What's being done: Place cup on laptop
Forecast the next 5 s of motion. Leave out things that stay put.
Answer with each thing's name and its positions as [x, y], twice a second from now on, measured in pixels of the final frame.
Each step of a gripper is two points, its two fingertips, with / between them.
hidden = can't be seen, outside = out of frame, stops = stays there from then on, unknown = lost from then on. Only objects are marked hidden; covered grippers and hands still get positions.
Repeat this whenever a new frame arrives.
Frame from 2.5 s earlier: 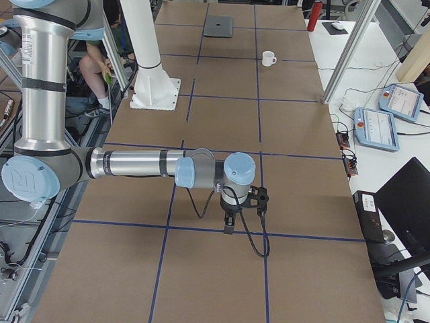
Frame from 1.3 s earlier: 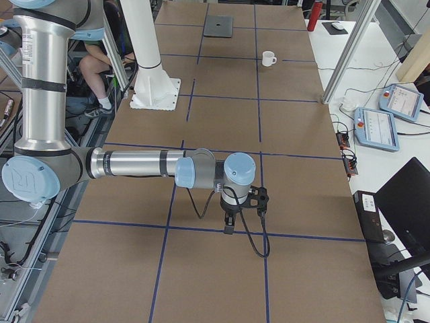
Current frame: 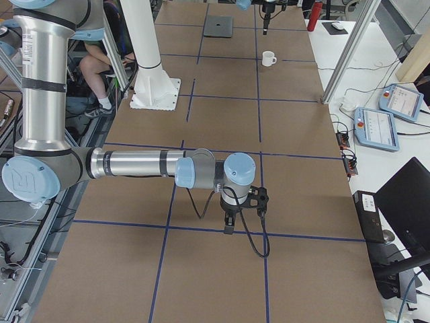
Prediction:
white cup: [269, 59] [269, 59] [269, 59] [269, 59] [268, 59] [268, 59] [266, 51] [263, 40] [261, 28] [239, 18] [226, 17]
robot's left gripper: [265, 31]/[264, 36] [269, 36]/[270, 42] [276, 46]/[277, 53] [277, 53]/[276, 60] [276, 57]/[275, 64] [274, 61]/[273, 66] [274, 63]/[274, 65] [280, 51]/[280, 52] [270, 32]/[270, 33] [245, 22]/[245, 23] [230, 19]/[230, 20]

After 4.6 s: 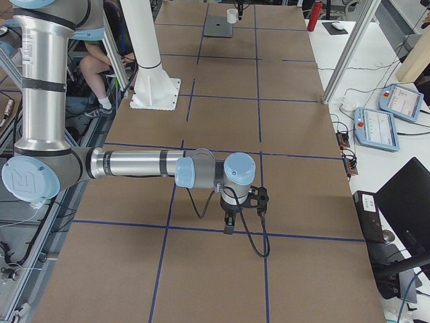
white cup: [233, 16] [224, 17] [220, 18] stops
robot's left gripper: [240, 21]/[240, 22] [229, 19]/[229, 20] [226, 21]/[226, 22] [225, 23]/[225, 24] [224, 23]/[224, 26] [225, 20]/[225, 25] [238, 12]/[238, 18] [247, 0]/[245, 7] outside outside outside

